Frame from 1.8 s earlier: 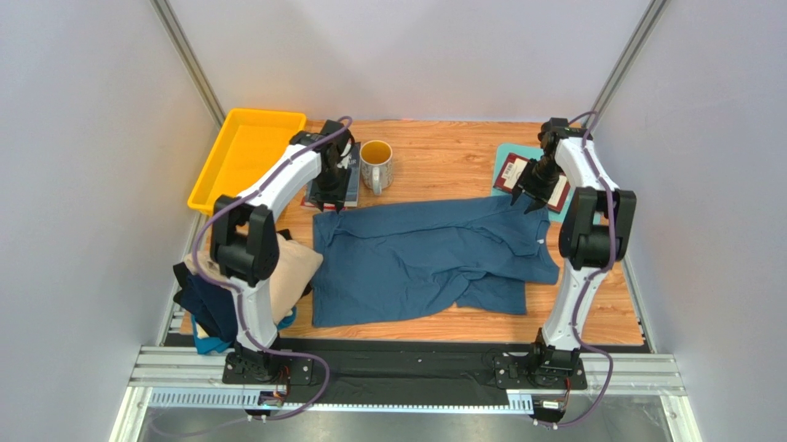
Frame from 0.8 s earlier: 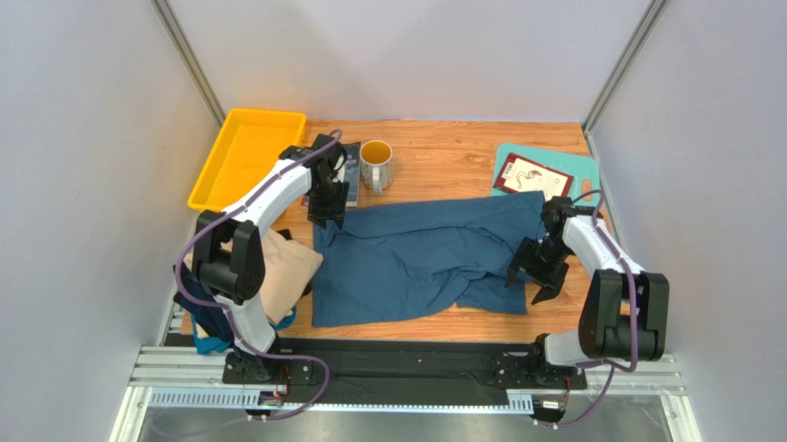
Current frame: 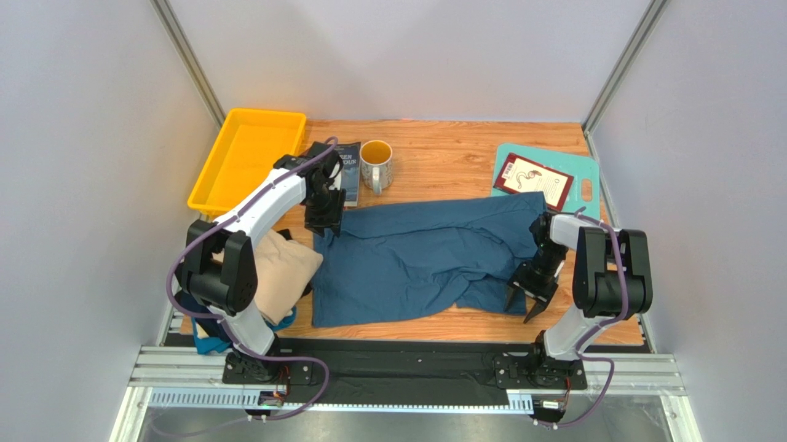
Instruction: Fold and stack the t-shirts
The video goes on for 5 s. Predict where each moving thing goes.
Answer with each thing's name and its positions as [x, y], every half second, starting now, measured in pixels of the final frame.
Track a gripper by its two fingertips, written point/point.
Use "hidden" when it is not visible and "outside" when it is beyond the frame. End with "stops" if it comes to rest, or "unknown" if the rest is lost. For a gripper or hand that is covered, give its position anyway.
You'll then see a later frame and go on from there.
robot's left gripper: [325, 235]/[339, 235] [323, 234]/[337, 234] [325, 233]/[338, 233] [326, 234]/[340, 234] [316, 264]/[332, 265] [312, 300]/[329, 301] [317, 309]/[333, 311] [326, 316]/[342, 320] [322, 319]/[338, 322] [324, 323]/[334, 325] [329, 321]/[329, 321]
robot's right gripper: [507, 310]/[524, 321] [512, 315]/[516, 318] [523, 294]/[523, 294] [533, 279]/[533, 279] [539, 277]/[539, 277] [535, 259]/[535, 259] [541, 232]/[541, 232] stops

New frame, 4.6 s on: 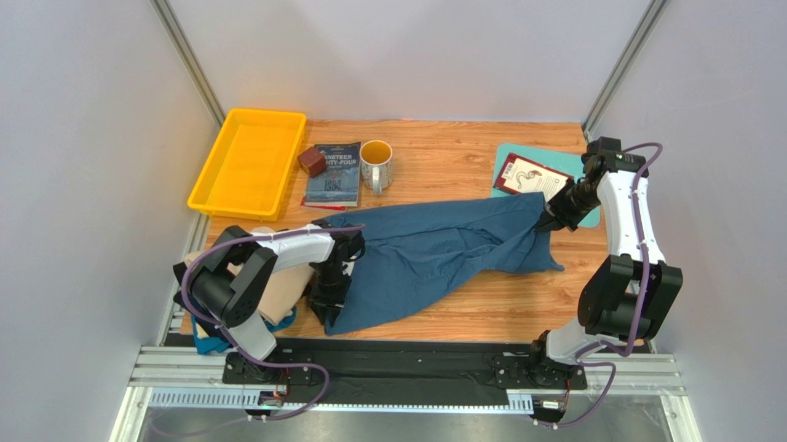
blue t-shirt: [427, 254] [428, 253] [435, 251] [442, 249] [446, 241] [454, 239] [446, 259] [450, 258] [456, 250] [454, 250] [453, 244]
robot's left gripper: [325, 323]/[333, 324] [330, 318]/[330, 318] [337, 274]/[337, 274] [318, 270]/[318, 270] [314, 258]/[314, 258] [329, 284]/[329, 284] [329, 319]/[329, 319] [332, 293]/[332, 293] [324, 282]/[324, 282] [321, 273]/[321, 273] [320, 265]/[320, 265]
robot's right gripper: [536, 229]/[536, 229] [538, 229]/[538, 229] [537, 246]/[537, 246] [538, 258]/[538, 258] [548, 236]/[548, 236] [566, 210]/[566, 210] [558, 242]/[558, 242] [556, 230]/[556, 230] [541, 211]/[541, 211] [530, 208]/[530, 208] [539, 203]/[539, 203]

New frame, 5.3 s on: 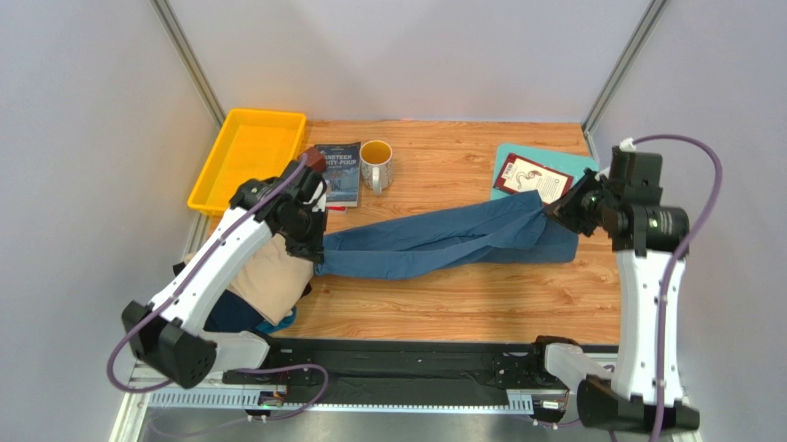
blue t-shirt: [453, 237] [448, 248] [451, 250] [453, 248] [450, 250] [448, 250] stops
robot's left gripper: [323, 261]/[323, 261] [317, 294]/[317, 294] [318, 298]/[318, 298] [323, 276]/[323, 276] [318, 276]/[318, 276] [317, 275]/[317, 275] [315, 266]/[319, 267] [311, 239]/[318, 240] [350, 243]/[357, 244] [349, 272]/[355, 274] [351, 279]/[356, 280]
robot's right gripper: [547, 211]/[547, 211] [552, 228]/[552, 228] [545, 241]/[545, 241] [537, 208]/[537, 208] [533, 208]/[533, 208] [523, 204]/[523, 204] [519, 207]/[523, 209] [520, 184]/[536, 191] [515, 225]/[532, 232] [512, 240]/[525, 245] [513, 251]/[513, 251]

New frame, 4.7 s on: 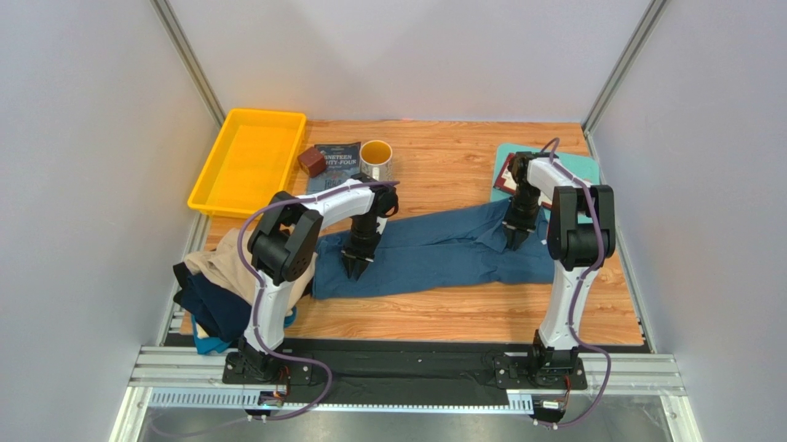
blue t-shirt: [445, 252] [446, 259] [458, 266] [465, 252] [469, 252] [441, 255] [415, 248] [401, 234] [398, 225] stops
robot's left gripper: [351, 277]/[357, 279] [354, 279]/[358, 281] [367, 285]/[371, 287] [353, 269]/[358, 271] [345, 281]/[350, 283] [343, 305]/[346, 306] [338, 325]/[341, 326] [340, 325]/[343, 327] [348, 321]/[351, 322] [373, 264]/[377, 266] [360, 263]/[362, 265]
robot's right gripper: [511, 247]/[514, 248] [522, 262]/[522, 262] [547, 263]/[547, 263] [551, 243]/[551, 243] [555, 238]/[555, 238] [517, 247]/[517, 247] [471, 225]/[471, 225] [442, 205]/[446, 207] [438, 175]/[447, 181] [452, 147]/[463, 153] [460, 196]/[473, 200]

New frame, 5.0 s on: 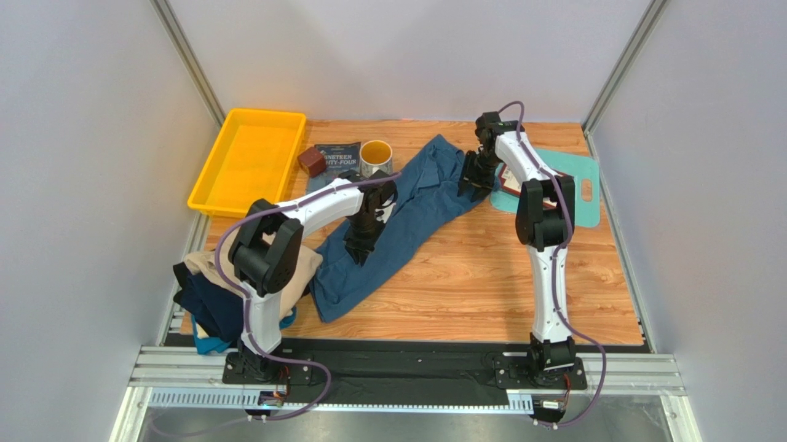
blue t-shirt: [397, 227] [395, 228] [396, 243] [413, 237] [421, 235] stops
robot's left gripper: [360, 263]/[362, 265] [362, 279]/[362, 279] [378, 297]/[378, 297] [417, 291]/[417, 291] [427, 279]/[433, 282] [381, 242]/[390, 246] [354, 271]/[368, 273] [356, 296]/[369, 296] [356, 304]/[369, 303] [360, 318]/[371, 315] [361, 316]/[361, 316]
robot's right gripper: [460, 196]/[473, 200] [471, 201]/[472, 202] [465, 190]/[475, 194] [470, 171]/[481, 177] [465, 161]/[477, 171] [461, 215]/[479, 228] [448, 290]/[470, 300] [431, 318]/[453, 327] [419, 322]/[439, 331] [406, 329]/[425, 335] [420, 331]/[420, 331]

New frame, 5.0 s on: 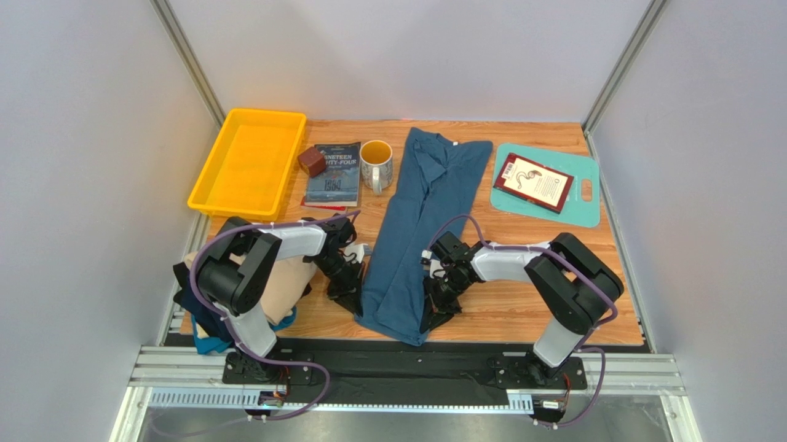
blue t-shirt: [421, 233] [428, 211] [432, 195] stops
robot's left gripper: [362, 315]/[362, 315] [380, 260]/[380, 260] [394, 225]/[394, 225] [400, 207]/[400, 207] [405, 202]/[405, 202] [398, 200]/[409, 202] [401, 190]/[412, 192] [402, 229]/[412, 231] [407, 237]/[415, 239] [408, 241]/[415, 242] [411, 246]/[418, 248]
robot's right gripper: [422, 331]/[422, 331] [428, 298]/[428, 298] [449, 257]/[449, 257] [457, 227]/[457, 227] [459, 219]/[459, 219] [455, 219]/[466, 220] [454, 212]/[462, 214] [466, 221]/[466, 221] [463, 215]/[463, 215] [466, 205]/[466, 205] [466, 196]/[466, 196]

